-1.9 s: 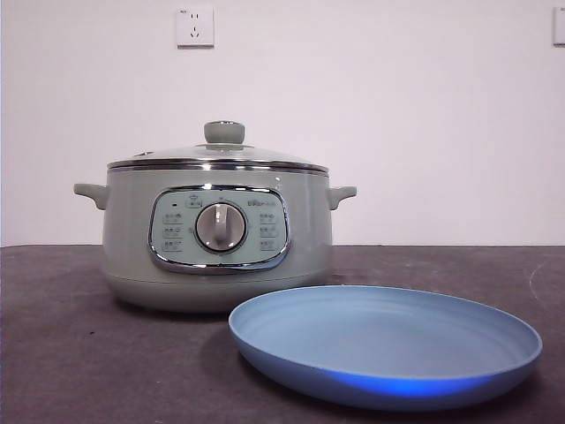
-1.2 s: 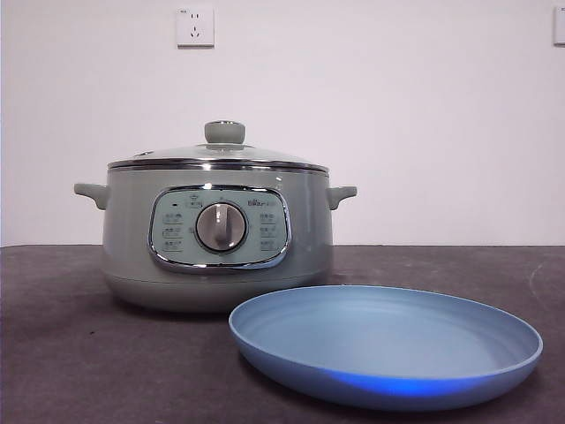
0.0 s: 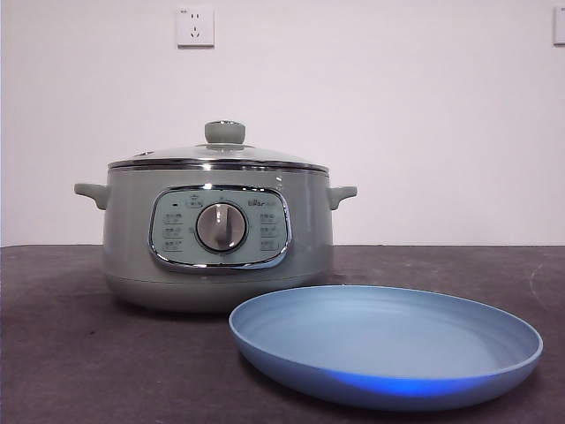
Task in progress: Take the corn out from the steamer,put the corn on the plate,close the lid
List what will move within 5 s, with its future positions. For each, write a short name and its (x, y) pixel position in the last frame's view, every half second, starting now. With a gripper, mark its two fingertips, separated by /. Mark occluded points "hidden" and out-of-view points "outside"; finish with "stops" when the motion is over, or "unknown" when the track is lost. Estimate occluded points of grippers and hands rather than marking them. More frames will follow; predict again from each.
glass lid with knob: (218, 154) (218, 154) (218, 154) (218, 154) (218, 154) (218, 154) (218, 154) (218, 154) (220, 139) (207, 79) (166, 11)
left gripper: outside outside (86, 8)/(132, 0) (130, 44)/(179, 23) (177, 94)/(230, 74) (193, 134)/(249, 125) (203, 142)/(249, 139) (208, 140)/(246, 139) (211, 121)/(249, 120) (198, 54)/(237, 52) outside

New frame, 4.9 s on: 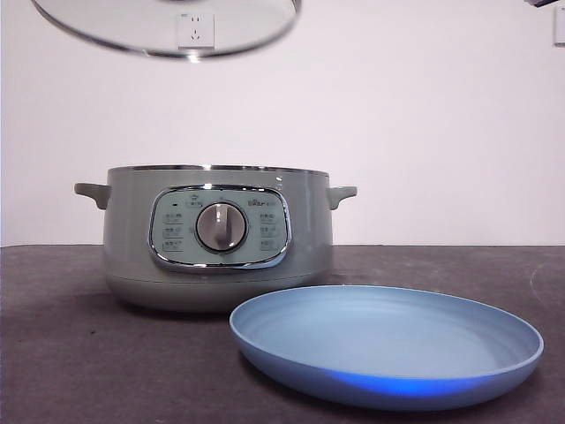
glass lid with knob: (166, 11) hidden (93, 1) (41, 1) hidden hidden hidden hidden hidden hidden hidden
yellow corn cob: hidden hidden hidden hidden hidden hidden hidden hidden (222, 163) (308, 12) (442, 61)
right gripper: (525, 1)/(536, 6) (457, 0)/(506, 1) (379, 0)/(436, 30) (271, 26)/(332, 84) (174, 76)/(245, 117) (178, 151)/(251, 175) (184, 214)/(253, 224) (196, 232)/(240, 236) (198, 188)/(240, 190) (290, 10)/(323, 23) (390, 83)/(433, 87)

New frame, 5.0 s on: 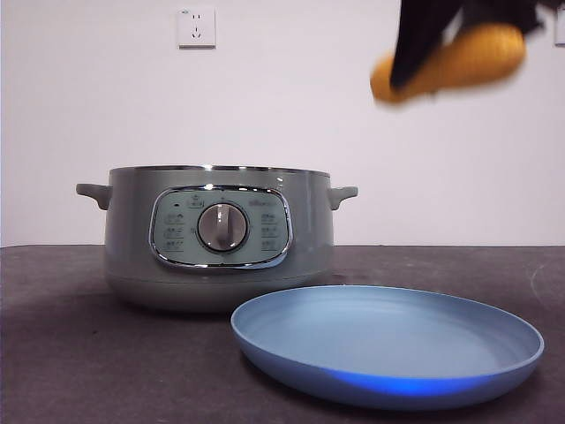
glass lid with knob: hidden hidden (152, 22) (184, 68) (211, 126) (215, 147) (217, 153) stops
yellow corn cob: (448, 64) (411, 222) (388, 322) stops
left gripper: outside outside outside (176, 40)/(218, 38) (202, 105)/(242, 102) (207, 131)/(246, 130) (208, 139)/(247, 138) (206, 141)/(247, 139) (201, 131)/(248, 126) (165, 84)/(222, 62) (88, 34)/(145, 13)
right gripper: (395, 87)/(438, 90) (362, 232)/(412, 229) (331, 295)/(399, 294) (344, 177)/(435, 198) (469, 56)/(522, 104) outside (488, 2)/(563, 40) (488, 2)/(563, 40) (488, 2)/(563, 40) (488, 2)/(563, 40) (496, 17)/(563, 59)

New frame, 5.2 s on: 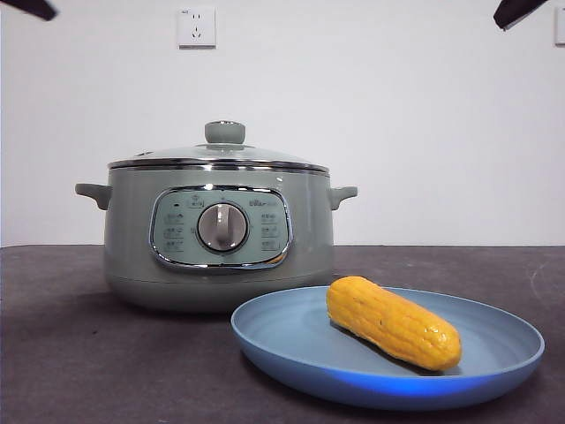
left gripper: (55, 16)/(110, 0) (0, 57)/(18, 23) outside outside (0, 53)/(29, 15) outside outside outside outside outside outside
right gripper: (501, 26)/(563, 71) (509, 25)/(556, 70) (532, 48)/(544, 60) stops

